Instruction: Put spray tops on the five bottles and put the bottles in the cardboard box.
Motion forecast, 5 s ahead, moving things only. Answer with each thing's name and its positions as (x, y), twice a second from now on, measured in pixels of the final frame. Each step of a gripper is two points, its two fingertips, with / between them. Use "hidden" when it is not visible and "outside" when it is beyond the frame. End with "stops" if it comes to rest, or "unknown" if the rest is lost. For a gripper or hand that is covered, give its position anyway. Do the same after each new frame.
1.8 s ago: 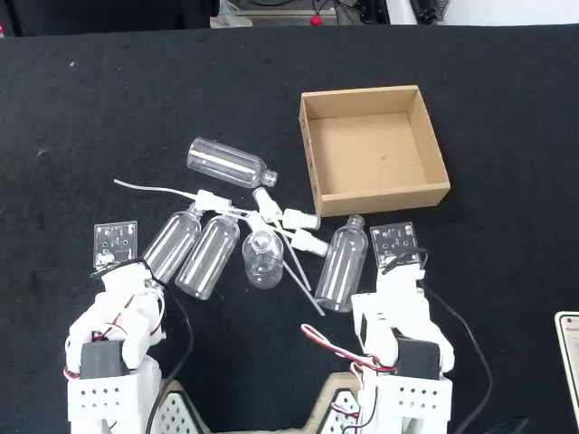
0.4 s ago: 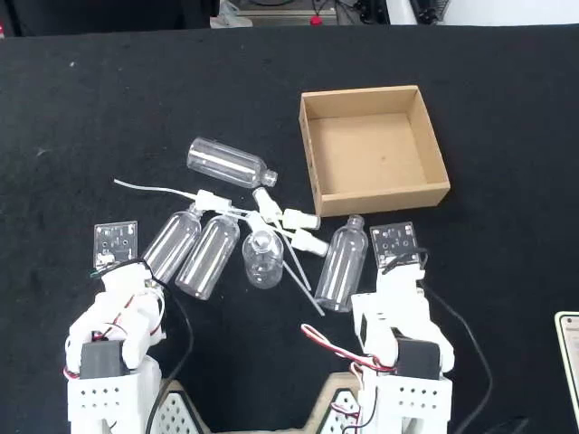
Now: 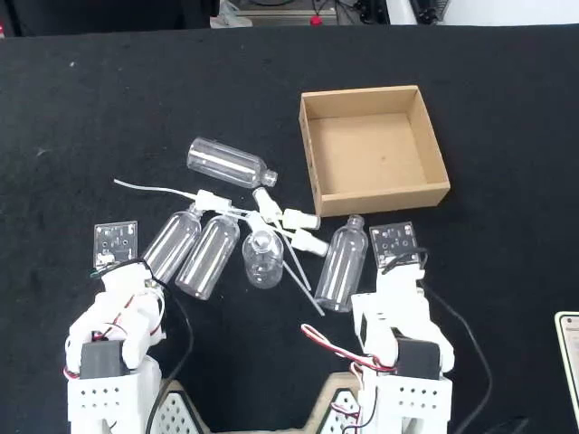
right gripper: (376, 275)/(385, 274) (375, 233)/(385, 231) (313, 241)/(326, 234) (267, 269)/(294, 242) (240, 281)/(277, 243) (243, 269)/(281, 235) (245, 258)/(285, 227) (242, 253)/(281, 222) (248, 261)/(288, 229) (250, 251)/(290, 220) (253, 252)/(295, 222)

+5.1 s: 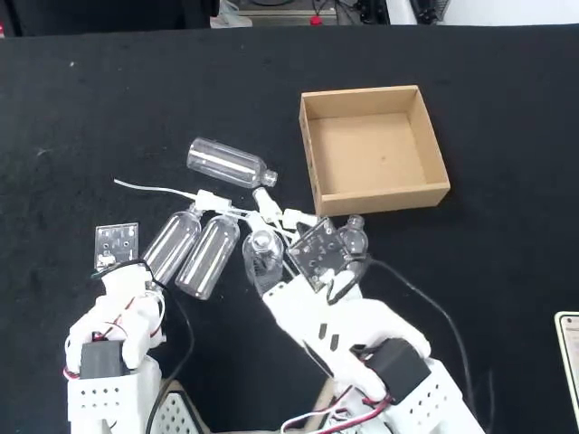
clear plastic bottle: (263, 258) (263, 258) (263, 258) (263, 258) (258, 260) (289, 252) (346, 236) (398, 224) (432, 233) (451, 234) (460, 239)
right gripper: (254, 252)/(296, 222) (248, 263)/(289, 230) (242, 259)/(291, 223) (235, 258)/(286, 222) (231, 259)/(271, 228) (265, 245)/(301, 224) (323, 222)/(363, 211) (378, 204)/(420, 204) (419, 211)/(459, 220) (440, 208)/(478, 224) (451, 212)/(487, 231)

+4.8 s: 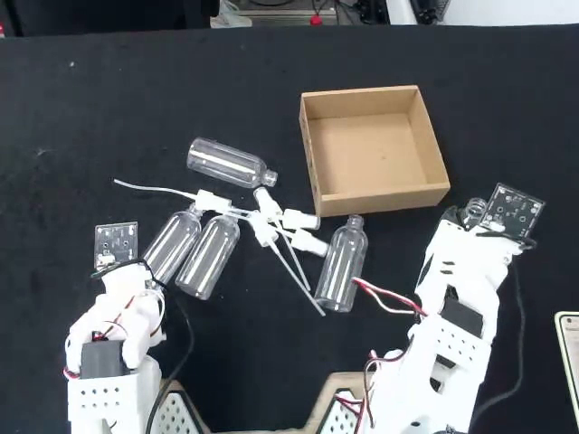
clear plastic bottle: (462, 235) (457, 245) (460, 241) (475, 232) (481, 236) (485, 243) (487, 248) stops
right gripper: (453, 207)/(489, 227) (449, 220)/(484, 238) (453, 216)/(489, 235) (469, 203)/(504, 225) (475, 206)/(509, 231) (476, 216)/(512, 240) (471, 224)/(524, 252) (468, 227)/(527, 255) (469, 226)/(525, 251) (466, 227)/(540, 252) (465, 227)/(539, 249)

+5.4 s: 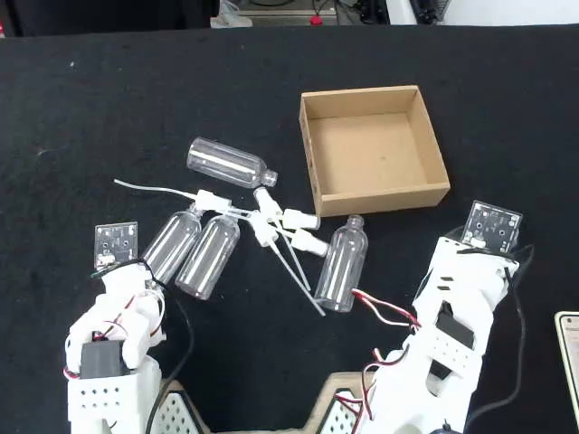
clear plastic bottle: (487, 250) (483, 248) (465, 225) (368, 213) (337, 235) (341, 243) stops
white spray top with tube: (185, 194) (185, 194) (185, 194) (185, 192) (189, 185) (194, 178) (194, 178) (193, 178) (192, 180) (191, 182) (154, 191)
clear plastic bottle: (171, 246) (171, 246) (171, 244) (171, 243) (174, 237) (177, 233) (176, 234) stops
left gripper: (138, 282)/(147, 282) (138, 282)/(147, 282) (137, 279)/(146, 279) (136, 277)/(145, 277) (134, 272)/(143, 272) (132, 259)/(144, 259) (132, 213)/(155, 213) (131, 168)/(166, 166) (133, 166)/(156, 166) (135, 163)/(146, 166) (95, 173)/(103, 174)
right gripper: (465, 227)/(533, 245) (467, 222)/(511, 237) (452, 203)/(493, 215) (346, 203)/(388, 191) (311, 228)/(349, 209) (314, 245)/(353, 223) stops

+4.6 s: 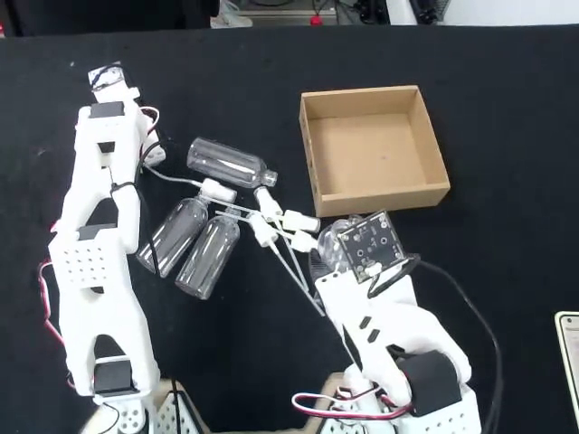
white spray top with tube: (191, 183) (145, 194) (104, 225) (89, 242) (90, 241) (90, 241) (90, 241) (89, 242) (88, 242) hidden hidden
left gripper: (136, 163)/(144, 165) (85, 176)/(93, 176) (38, 212)/(48, 210) (8, 229)/(15, 223) (34, 221)/(58, 229) (76, 226)/(106, 250) (99, 234)/(119, 261) (110, 238)/(127, 257) (98, 240)/(112, 252) (41, 225)/(57, 233) (21, 238)/(39, 247)

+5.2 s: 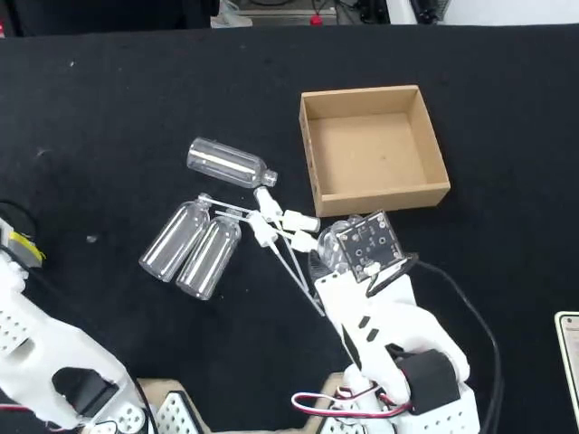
clear plastic bottle: (338, 247) (338, 247) (337, 244) (291, 215) (276, 224) (271, 229) stops
white spray top with tube: hidden hidden hidden (105, 163) (169, 132) (193, 135) (217, 137) (224, 142) (242, 141) (251, 153) (270, 207)
left gripper: (24, 250)/(42, 260) (33, 262)/(51, 273) (21, 246)/(39, 255) (81, 133)/(104, 131) (155, 89)/(182, 86) (165, 99)/(200, 95) (183, 106)/(222, 99) (185, 115)/(229, 107) (208, 110)/(251, 106) (223, 123)/(262, 123) (233, 132)/(283, 138)
right gripper: (311, 250)/(350, 227) (311, 250)/(350, 227) (310, 247)/(349, 224) (261, 220)/(305, 186) (247, 227)/(288, 196) (244, 233)/(282, 203) stops

